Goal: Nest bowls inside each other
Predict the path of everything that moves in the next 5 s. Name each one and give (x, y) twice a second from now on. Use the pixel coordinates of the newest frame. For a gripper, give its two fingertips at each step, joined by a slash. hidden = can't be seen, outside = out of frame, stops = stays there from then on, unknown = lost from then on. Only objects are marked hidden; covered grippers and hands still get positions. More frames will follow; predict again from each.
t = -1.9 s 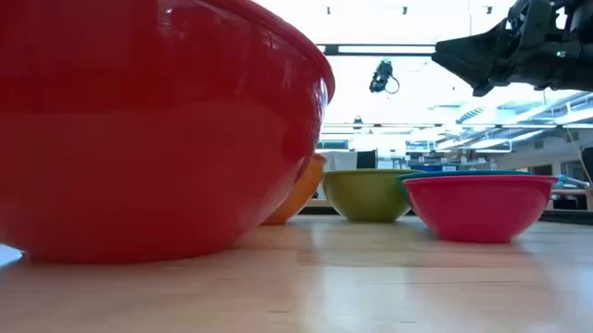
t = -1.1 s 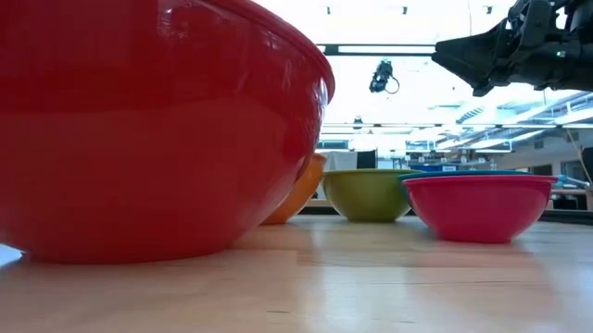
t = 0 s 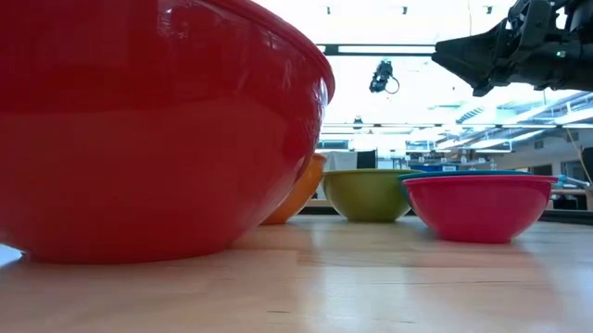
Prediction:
large red bowl: (130, 118) (130, 118) (130, 118) (130, 118) (130, 118) (130, 118) (130, 118) (130, 118) (130, 118) (130, 118) (151, 122)
orange bowl: (263, 188) (263, 188) (263, 188) (263, 188) (263, 188) (263, 188) (259, 184) (249, 145) (237, 61) (211, 61) hidden
robot's left gripper: (136, 91)/(115, 69) (137, 89)/(118, 59) (137, 86)/(119, 55) (163, 48)/(152, 19) (176, 66)/(176, 48) (183, 68)/(186, 52) (191, 58)/(194, 43) (187, 44)/(190, 27) outside outside outside
robot's right gripper: (434, 47)/(431, 55) (434, 47)/(431, 55) (437, 35)/(433, 45) (382, 53)/(385, 60) (331, 105)/(329, 106) (333, 162)/(317, 147) (311, 169)/(304, 163) (293, 130)/(292, 128) (302, 18)/(299, 15) (308, 36)/(302, 33) (305, 67)/(282, 54)

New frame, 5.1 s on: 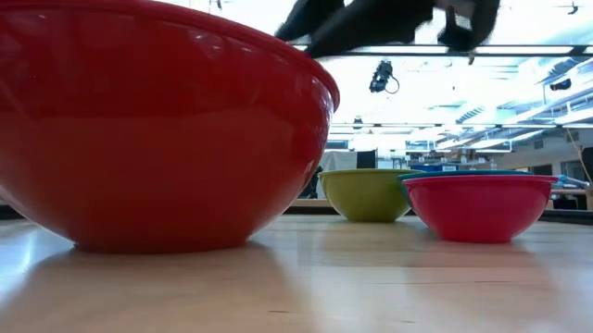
large red bowl: (157, 123) (157, 123) (157, 123) (157, 123) (157, 123) (129, 120) (92, 117) stops
lime green bowl: (371, 194) (371, 194) (370, 195) (368, 195) (332, 161) (323, 152) (340, 173) (327, 189) (328, 186) (342, 174) (337, 157)
teal bowl: (464, 199) (464, 199) (464, 199) (464, 199) (464, 199) (464, 199) (465, 199) (470, 199) (470, 199) (473, 199) (477, 199)
small pink bowl: (479, 207) (479, 207) (479, 207) (479, 207) (479, 207) (491, 208) (520, 208) (587, 210) stops
robot's left gripper: outside outside outside outside outside outside (183, 11)/outside (184, 13)/outside (184, 12)/outside (184, 13)/outside (183, 21)/(183, 0)
robot's right gripper: (306, 48)/(282, 33) (349, 120)/(342, 112) (366, 174)/(362, 168) (373, 179)/(372, 177) (347, 134)/(346, 134) (312, 42)/(312, 42) (303, 38)/(303, 38) (354, 143)/(347, 139) (354, 159)/(352, 160) (349, 202)/(349, 202) (327, 144)/(327, 144)

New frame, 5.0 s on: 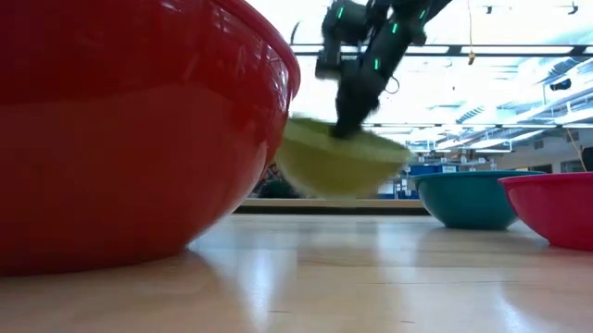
large red bowl: (91, 117) (91, 117) (91, 117) (108, 120) (152, 127) (161, 129) stops
lime green bowl: (337, 157) (310, 17) hidden hidden hidden hidden hidden hidden hidden hidden hidden
teal bowl: (477, 199) (477, 199) (477, 199) (477, 199) (477, 199) (477, 199) (477, 199) (467, 198) (417, 178) (310, 85) hidden
robot's left gripper: (183, 21)/(183, 0) (182, 19)/outside (182, 3)/outside (178, 8)/outside (178, 10)/outside (182, 37)/(182, 16) (191, 70)/(193, 54) (191, 71)/(193, 55) (193, 69)/(195, 52) (196, 9)/outside (193, 8)/outside
robot's right gripper: (327, 144)/(327, 144) (291, 23)/(291, 24) (155, 10)/(156, 12) (160, 122)/(162, 126) (220, 121)/(220, 126) (313, 102)/(310, 106) (433, 172)/(425, 168) (452, 206)/(445, 201) (409, 175)/(409, 174) (325, 74)/(325, 75) (214, 86)/(214, 87)

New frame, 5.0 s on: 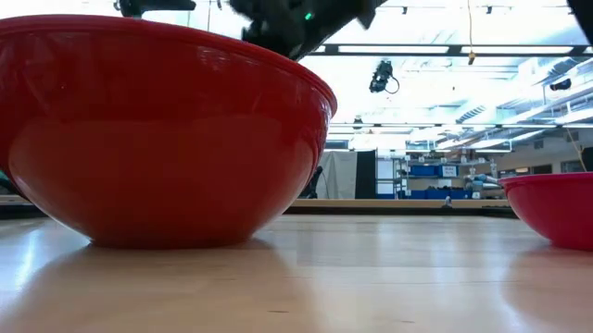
small pink bowl: (587, 210) (587, 210) (587, 210) (587, 210) (555, 204) (362, 64) hidden hidden hidden hidden hidden
robot's left gripper: (193, 8)/outside (195, 6)/outside (191, 9)/outside (191, 21)/(192, 3) (191, 22)/(192, 3) (181, 23)/(176, 2) (178, 29)/(173, 8) (177, 30)/(173, 9) (181, 41)/(176, 22) (189, 27)/(187, 10) (178, 14)/outside
robot's right gripper: (214, 86)/(214, 87) (212, 111)/(210, 115) (367, 116)/(343, 126) (538, 189)/(502, 190) (501, 189)/(499, 189) (334, 18)/(333, 20) (226, 96)/(225, 98) (234, 93)/(231, 101) (291, 98)/(291, 102) (217, 111)/(217, 113) (241, 94)/(240, 97)

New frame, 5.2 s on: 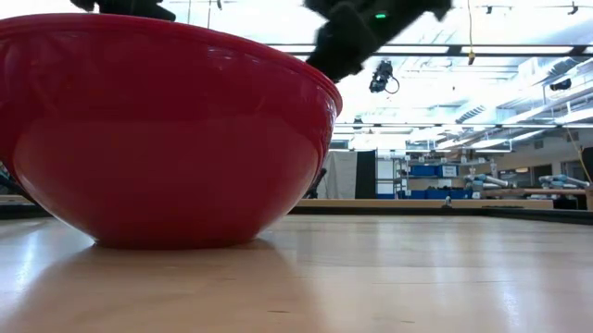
robot's left gripper: (173, 19)/outside (169, 52)/(160, 33) (163, 87)/(155, 77) (151, 90)/(134, 75) (142, 73)/(116, 58) (148, 78)/(128, 59) stops
robot's right gripper: (282, 92)/(283, 94) (373, 57)/(372, 64) (440, 66)/(436, 75) (454, 77)/(450, 85) stops

